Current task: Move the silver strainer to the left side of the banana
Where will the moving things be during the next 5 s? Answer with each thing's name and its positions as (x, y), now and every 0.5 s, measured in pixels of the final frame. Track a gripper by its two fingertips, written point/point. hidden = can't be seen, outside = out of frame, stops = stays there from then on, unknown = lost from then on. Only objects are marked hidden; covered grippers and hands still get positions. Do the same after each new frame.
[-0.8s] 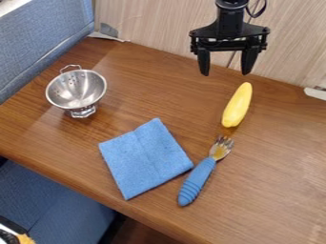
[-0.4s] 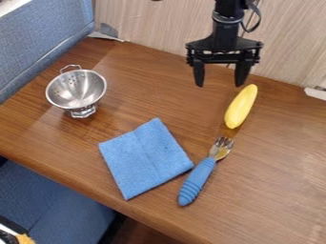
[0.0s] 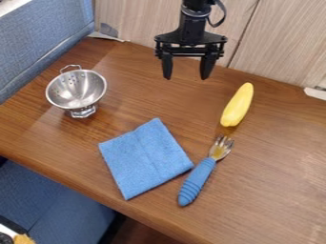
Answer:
silver strainer: (76, 92) (76, 92) (76, 92) (76, 92) (76, 92) (72, 95) (79, 90) (111, 76) (165, 67) (212, 67) (212, 74)
black robot gripper: (168, 79)/(204, 79) (131, 88)/(166, 89) (103, 94)/(137, 95) (92, 97)/(125, 99) (88, 103)/(111, 106) (93, 102)/(103, 104) (101, 97)/(109, 99) (132, 85)/(139, 88) (183, 77)/(191, 81) (227, 77)/(235, 82) (227, 84)/(234, 89)

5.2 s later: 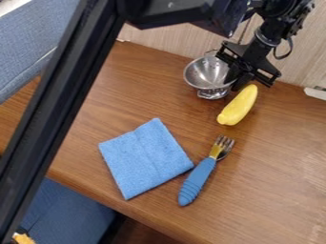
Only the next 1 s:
black robot gripper: (225, 85)/(233, 91) (216, 85)/(238, 97) (215, 82)/(244, 97)

